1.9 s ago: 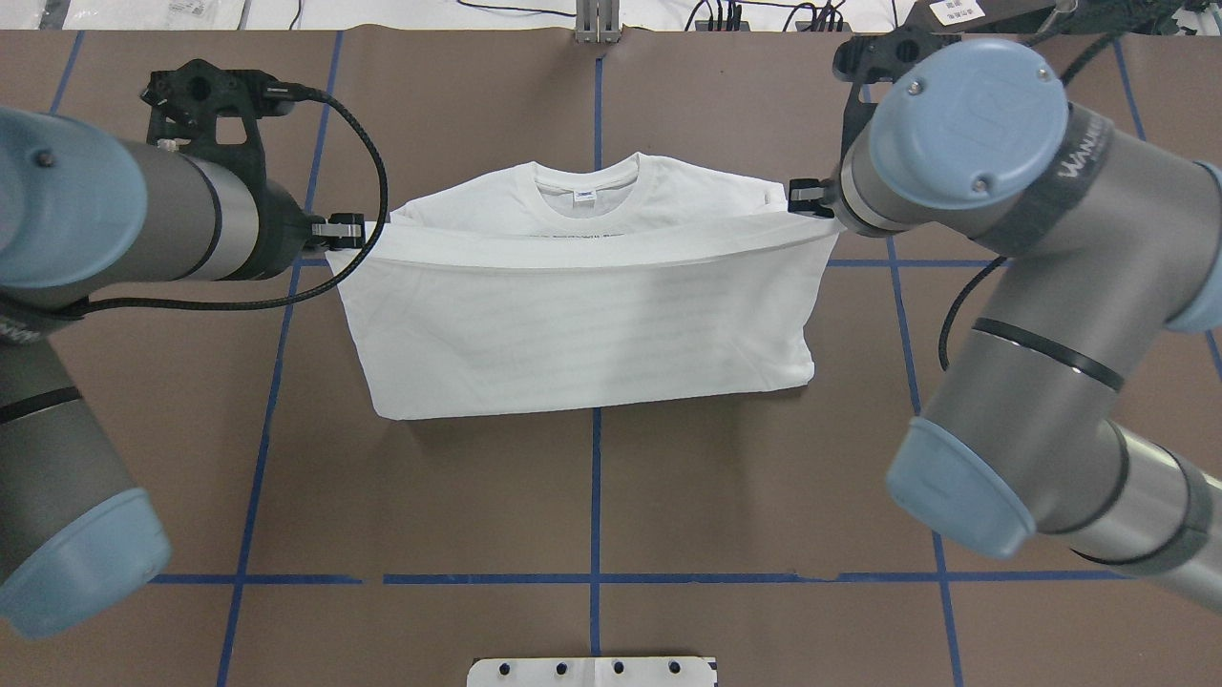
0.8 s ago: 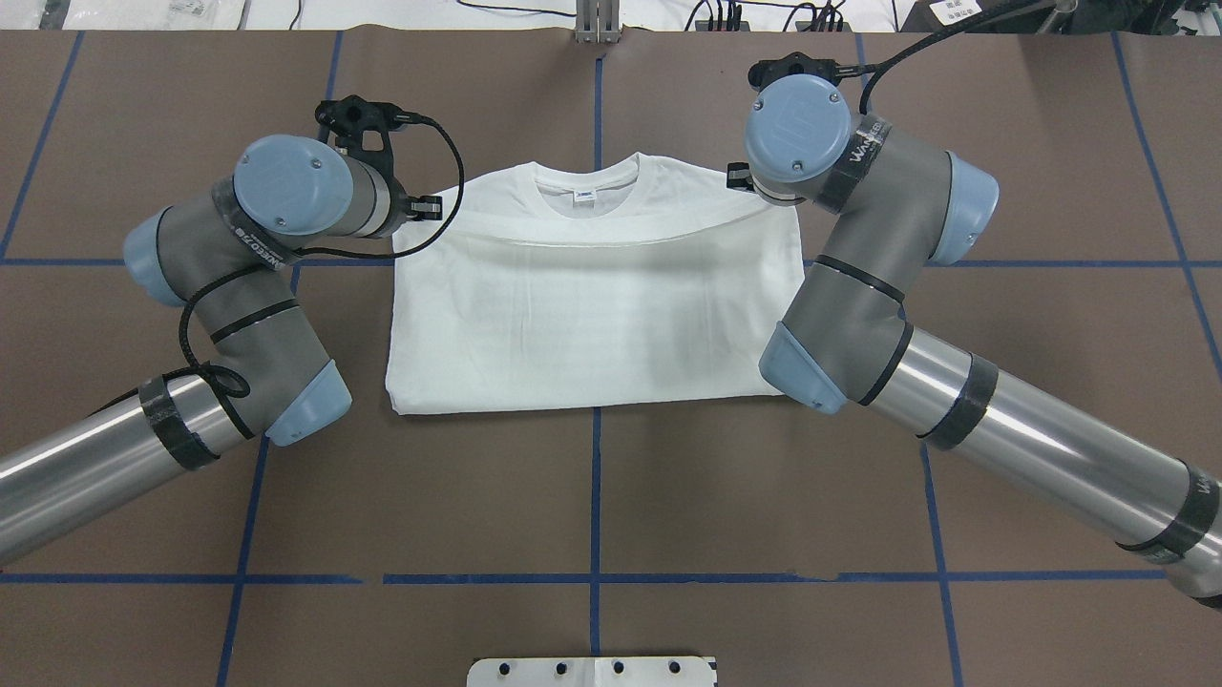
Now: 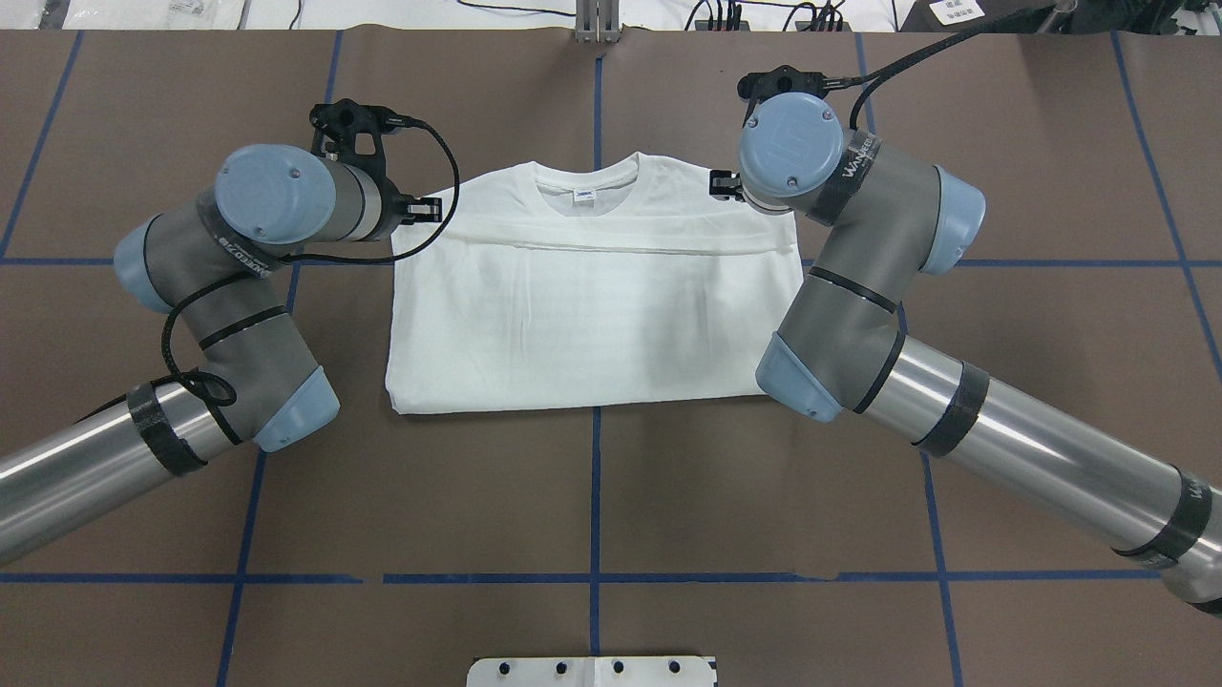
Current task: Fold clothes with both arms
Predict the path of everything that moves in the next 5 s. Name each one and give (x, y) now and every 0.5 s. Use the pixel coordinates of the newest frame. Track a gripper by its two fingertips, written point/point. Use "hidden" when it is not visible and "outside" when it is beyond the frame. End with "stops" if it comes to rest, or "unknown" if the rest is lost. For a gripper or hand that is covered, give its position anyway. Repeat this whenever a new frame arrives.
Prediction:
white T-shirt: (598, 290) (598, 290) (598, 290) (598, 290) (598, 290) (585, 289) (537, 279) (475, 252) (458, 232) stops
robot's left gripper: (400, 211)/(426, 212) (366, 259)/(433, 264) (395, 379)/(461, 380) (383, 398)/(447, 399) (395, 399)/(441, 399) (411, 393)/(413, 393) (316, 295)/(319, 295) (279, 149)/(281, 149) (305, 94)/(308, 94) (262, 96)/(313, 111) (246, 97)/(310, 115)
robot's right gripper: (746, 195)/(793, 195) (750, 199)/(822, 198) (752, 202)/(825, 200) (751, 201)/(824, 199) (752, 200)/(825, 199) (751, 201)/(824, 199) (748, 206)/(821, 204) (734, 208)/(806, 207) (714, 210)/(786, 209) (620, 187)/(690, 198) (557, 180)/(615, 194)

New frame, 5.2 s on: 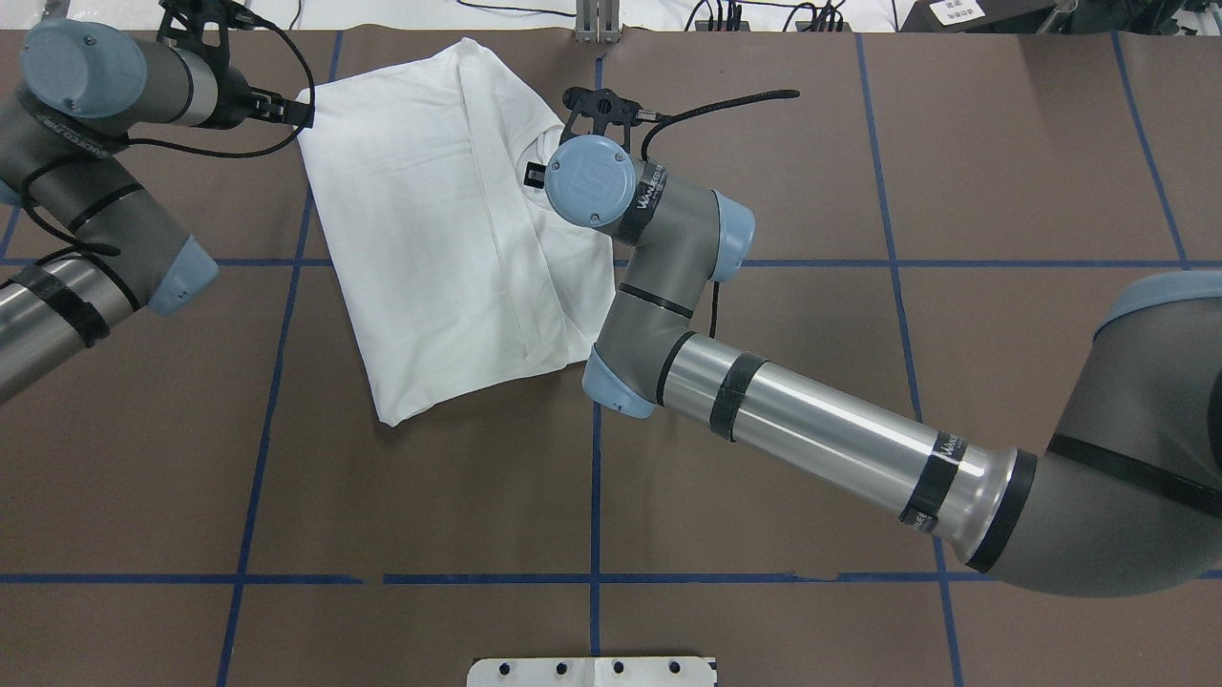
white T-shirt: (454, 229) (454, 229) (454, 229) (456, 231) (498, 250) (564, 278) (589, 291) stops
robot's right gripper: (556, 183)/(609, 196) (562, 198)/(609, 208) (566, 204)/(604, 212) (583, 207)/(587, 208) (609, 231)/(614, 231) (704, 297)/(709, 297) (693, 305)/(725, 306) (626, 284)/(701, 285) (596, 290)/(664, 292) (605, 315)/(670, 316) (618, 322)/(682, 321)

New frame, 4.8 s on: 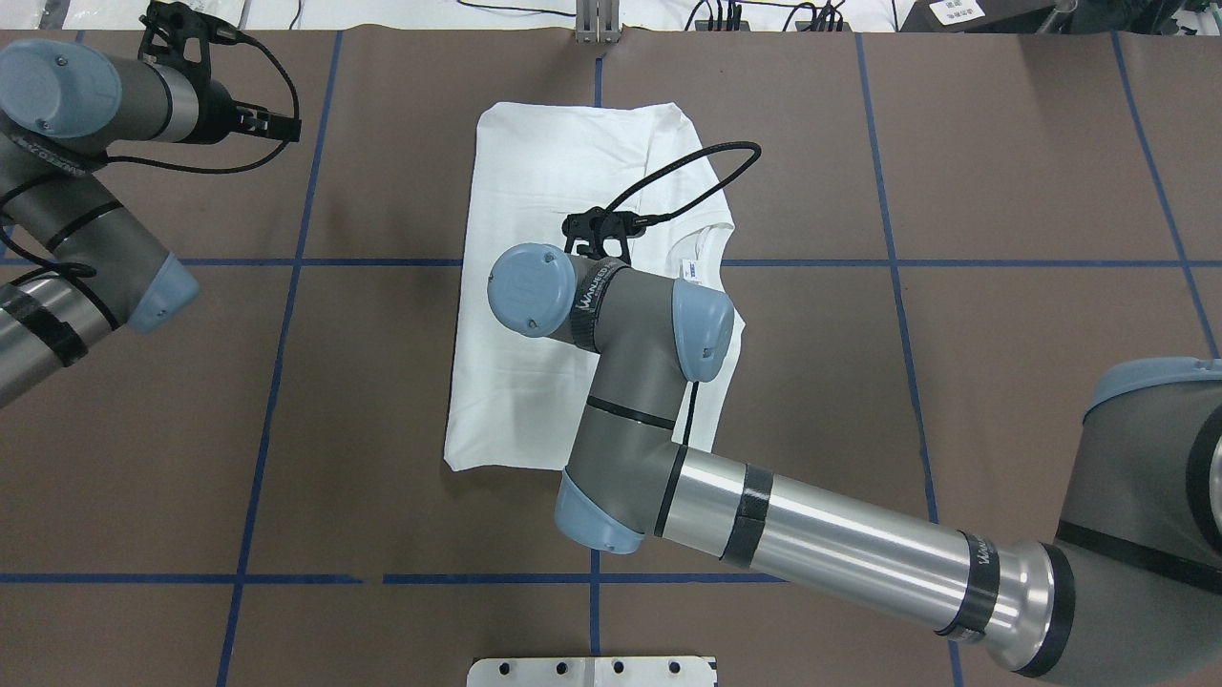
robot's left gripper: (234, 109)/(298, 127) (235, 110)/(298, 128) (235, 111)/(299, 129) (236, 111)/(299, 129) (236, 110)/(300, 129) (246, 127)/(309, 140) (289, 229)/(349, 231) (378, 373)/(436, 363) (437, 436)/(494, 419) (447, 438)/(502, 421) (443, 453)/(501, 439)
robot's right gripper: (611, 319)/(676, 319) (622, 323)/(686, 321) (635, 322)/(698, 317) (716, 333)/(782, 321) (752, 335)/(824, 319) (730, 329)/(811, 316) (744, 346)/(820, 346) (777, 378)/(843, 393) (767, 392)/(830, 413) stops

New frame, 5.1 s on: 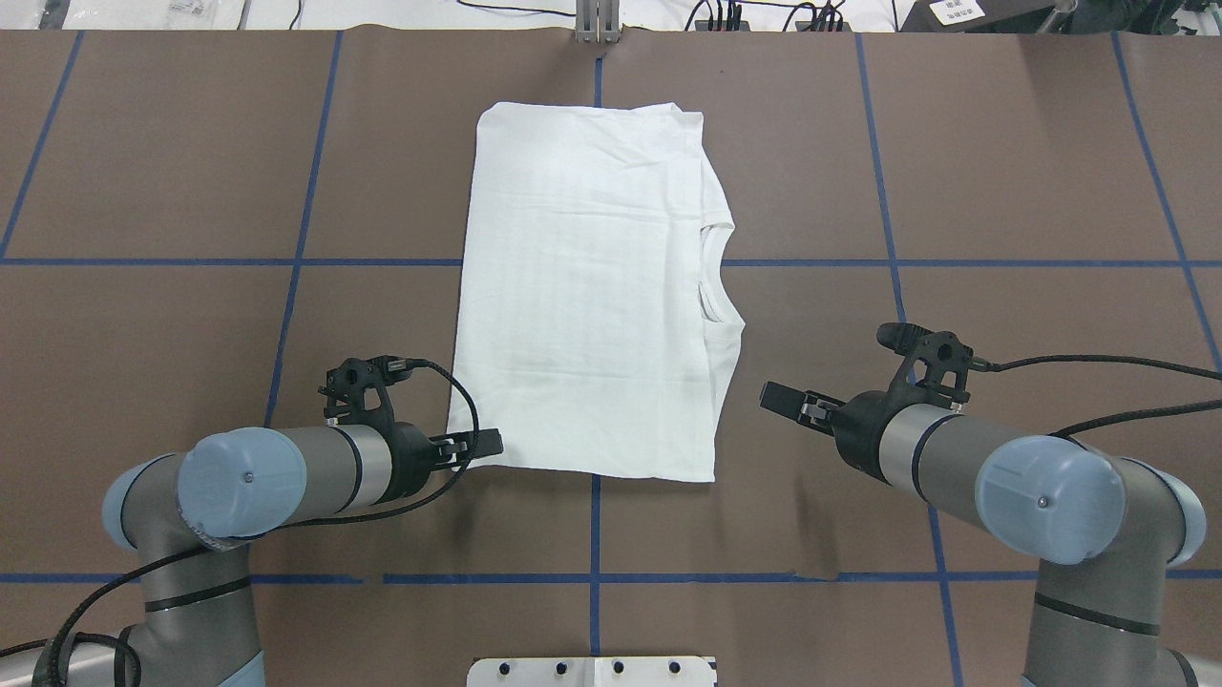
robot's left gripper: (442, 454)/(501, 442) (449, 452)/(504, 443) (449, 452)/(504, 443) (446, 453)/(500, 444) (445, 453)/(496, 445) (469, 449)/(478, 448) (476, 448)/(478, 447) stops
robot's right gripper: (765, 392)/(829, 413) (764, 393)/(828, 414) (763, 394)/(826, 415) (760, 395)/(824, 416) (759, 398)/(822, 418) (756, 400)/(820, 420) (738, 395)/(801, 422) (665, 413)/(719, 460) (656, 431)/(704, 482) (650, 445)/(696, 496) (645, 445)/(690, 495)

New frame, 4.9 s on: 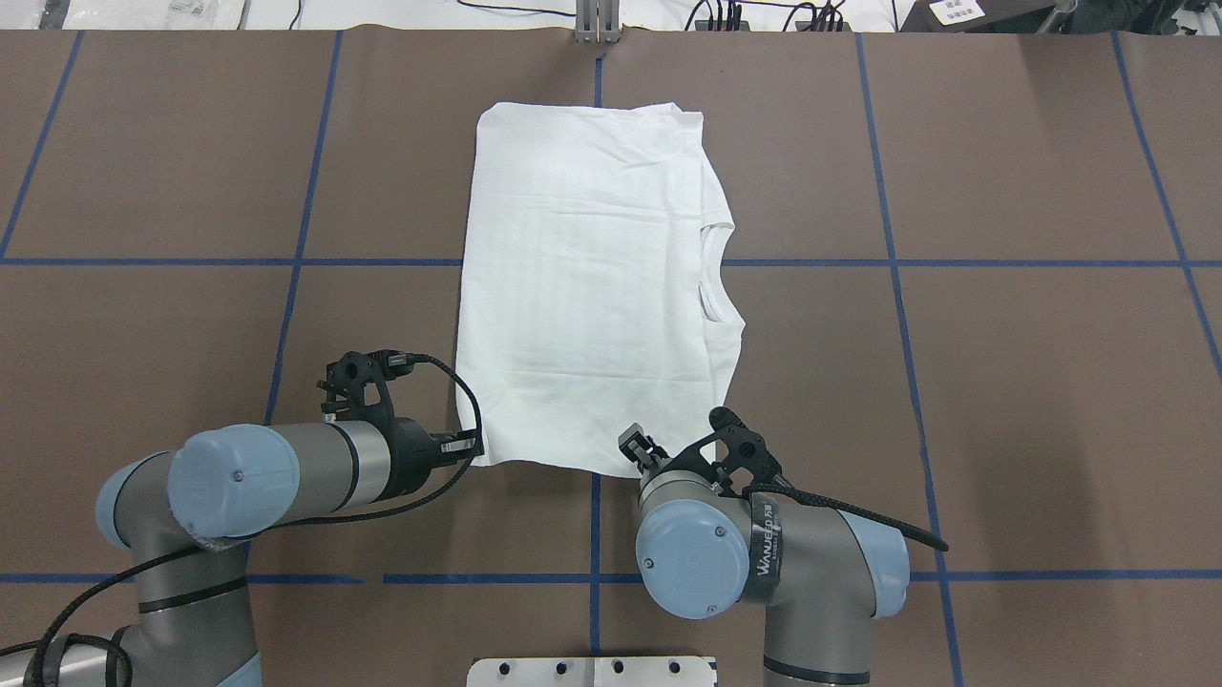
white T-shirt: (590, 292) (590, 292) (590, 292) (590, 292) (588, 333) (587, 375) (584, 377) (579, 346) (577, 333) (575, 321) (575, 321)
robot's left gripper: (479, 443)/(482, 443) (479, 443)/(481, 442) (480, 442)/(482, 442) (481, 442)/(483, 441) (482, 444)/(484, 444) (467, 490)/(470, 489) (474, 477)/(477, 477) (464, 348)/(467, 348) (452, 266)/(455, 266) (460, 253)/(463, 253) (473, 247)/(476, 247)
robot's right gripper: (645, 445)/(691, 496) (650, 446)/(682, 483) (660, 455)/(670, 467) (665, 456)/(667, 459) (667, 458)/(670, 460) (696, 498)/(698, 501) (694, 446)/(697, 448) (677, 325)/(680, 328) (655, 257)/(657, 259) (645, 253)/(647, 254) (642, 253)/(645, 255)

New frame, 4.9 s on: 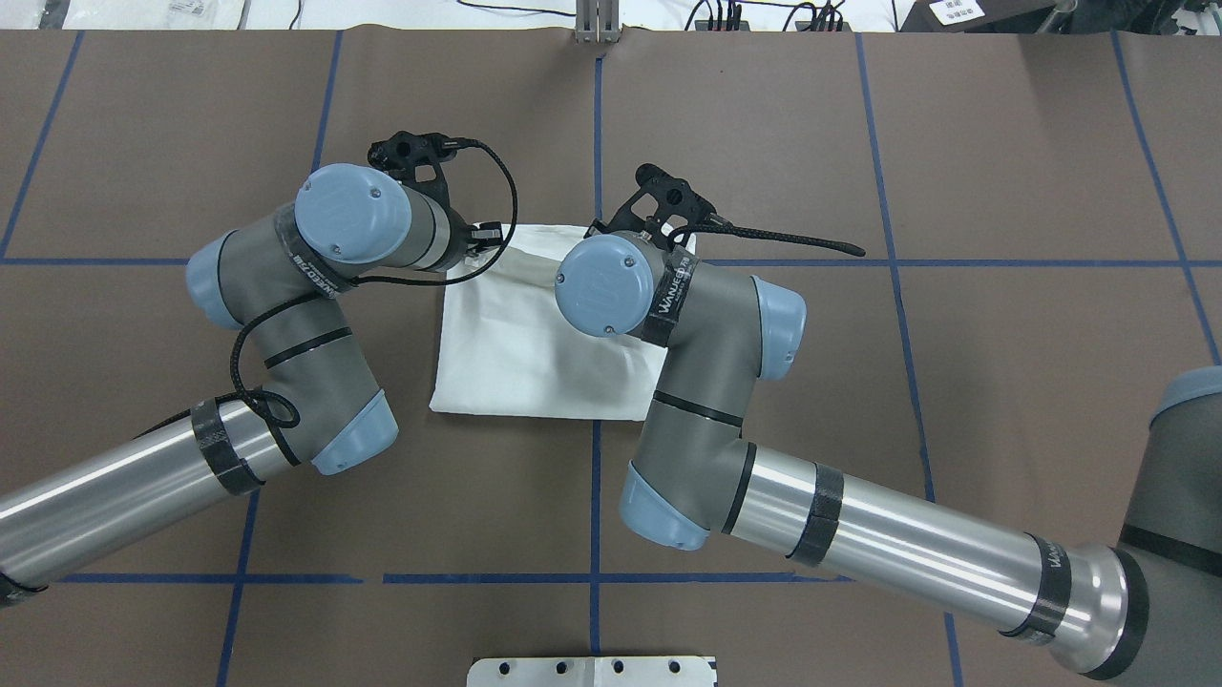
robot's left gripper: (471, 248)/(474, 248) (474, 244)/(480, 243) (413, 223)/(471, 226) (394, 224)/(460, 230) (393, 223)/(459, 229) (397, 229)/(463, 232) (428, 277)/(494, 281) (443, 276)/(507, 276) (413, 211)/(476, 206) (393, 165)/(456, 161) (401, 162)/(465, 160)
robot's right gripper: (642, 253)/(645, 255) (638, 251)/(651, 258) (597, 251)/(654, 278) (606, 273)/(669, 295) (645, 233)/(706, 247) (698, 181)/(760, 188) (684, 161)/(750, 168) (687, 163)/(753, 170) (694, 168)/(759, 176) (690, 166)/(756, 174) (681, 170)/(749, 177)

